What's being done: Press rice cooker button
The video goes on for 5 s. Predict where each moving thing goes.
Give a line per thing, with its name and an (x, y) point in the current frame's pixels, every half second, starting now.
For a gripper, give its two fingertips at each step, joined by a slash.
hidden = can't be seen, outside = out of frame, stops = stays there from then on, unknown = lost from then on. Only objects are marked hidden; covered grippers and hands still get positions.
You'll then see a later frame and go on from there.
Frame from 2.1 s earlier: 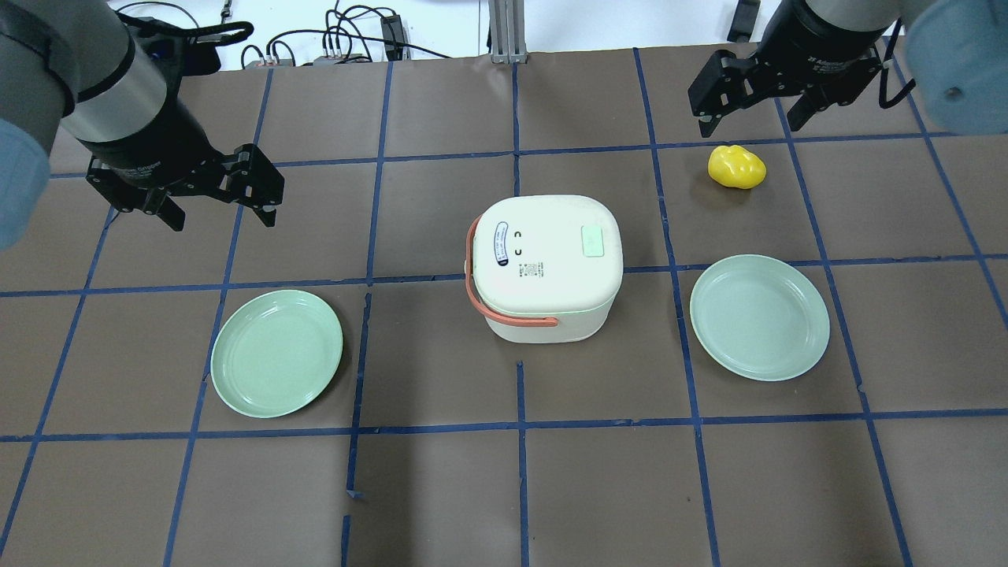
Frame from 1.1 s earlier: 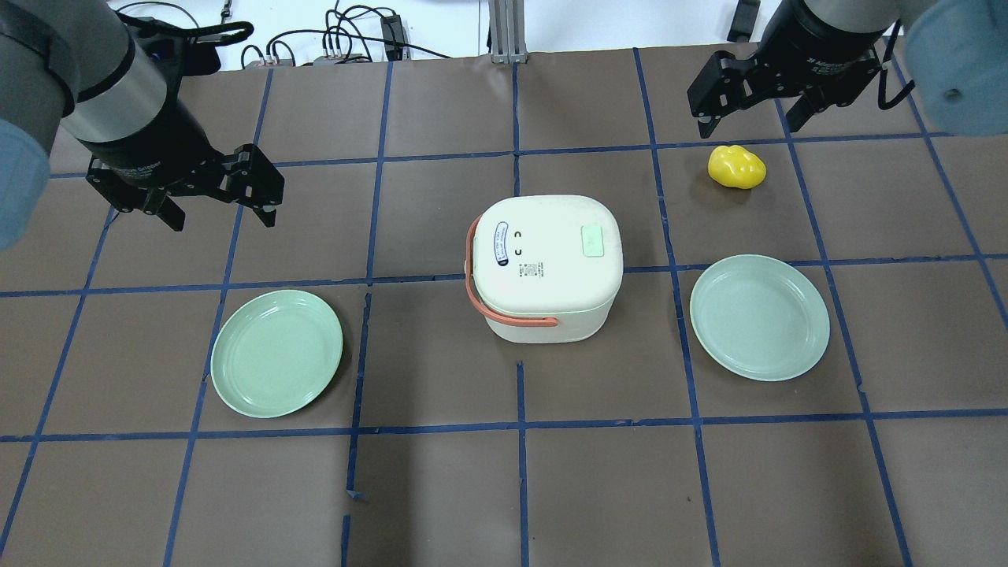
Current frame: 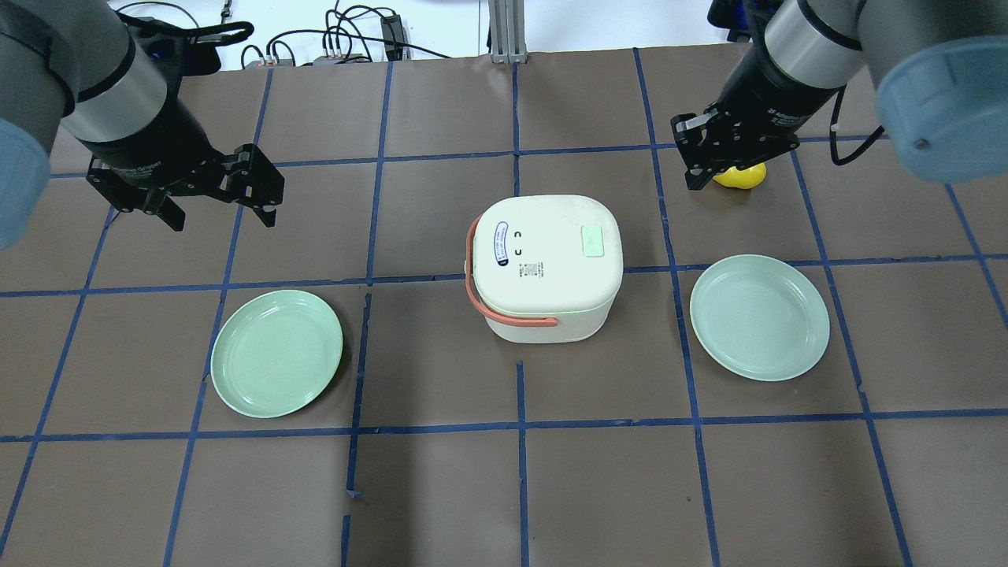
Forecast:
robot's right gripper: (694, 180)/(694, 180) (647, 200)/(647, 200) (623, 205)/(623, 205) (603, 212)/(604, 212) (593, 214)/(593, 214) (592, 221)/(593, 221) (592, 229)/(592, 229) (591, 234)/(592, 234) (591, 233)/(591, 233) stops

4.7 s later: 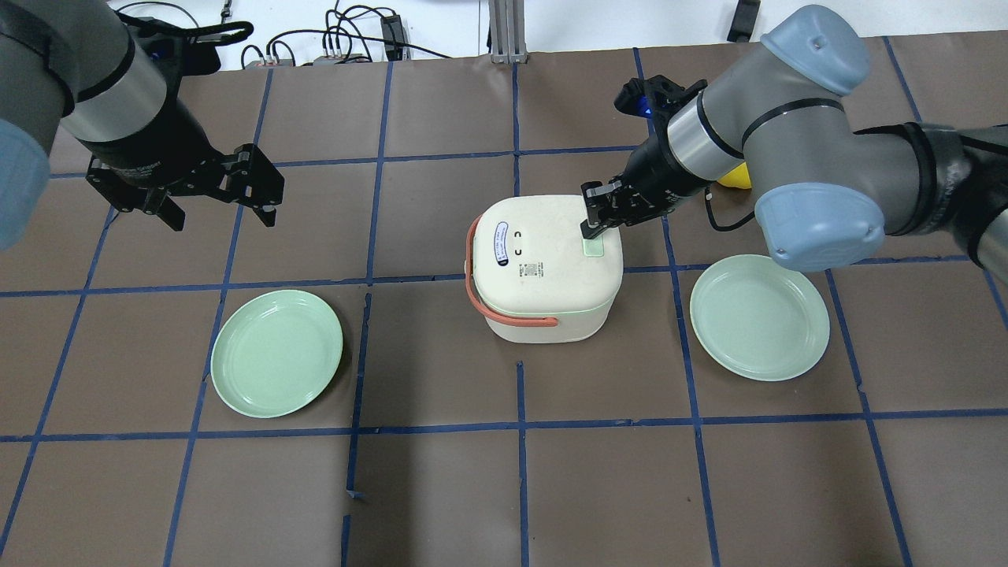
white rice cooker lid: (548, 254) (548, 254) (548, 254) (548, 254) (548, 254) (548, 253) (548, 253) (548, 252) (545, 239) (481, 216) (476, 214)
robot's right gripper: (588, 230)/(589, 230) (585, 227)/(586, 227) (588, 224)/(588, 224) (589, 226)/(590, 226) (590, 227)/(590, 227) (590, 228)/(590, 228) (590, 228)/(590, 228) (590, 228)/(590, 228) (603, 230)/(607, 229) (639, 188)/(684, 185) (663, 135)/(745, 135)

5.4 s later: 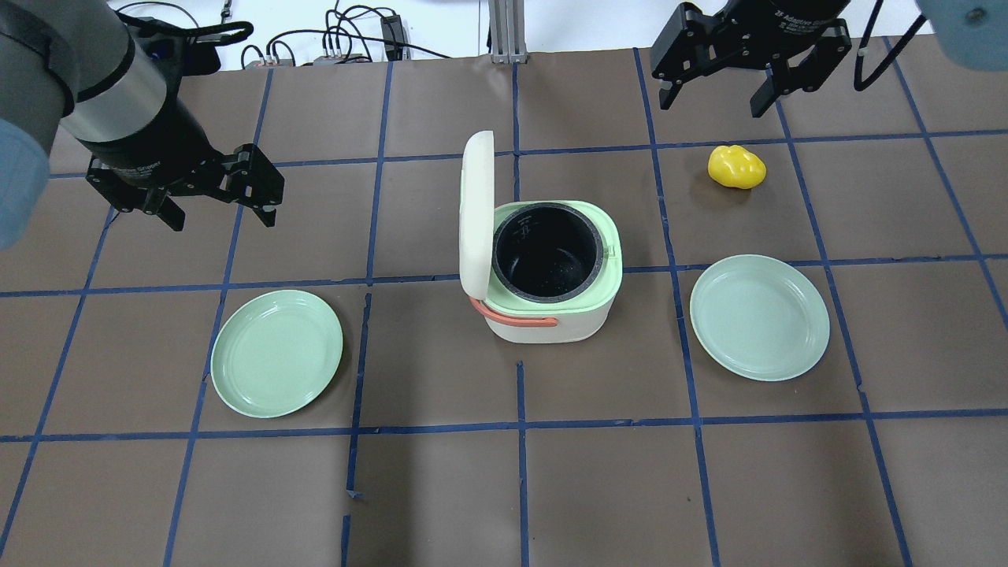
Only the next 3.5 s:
robot's right gripper: (669, 102)/(753, 109) (694, 111)/(780, 123) (696, 138)/(781, 140) (678, 147)/(760, 151) (677, 159)/(759, 164) stops

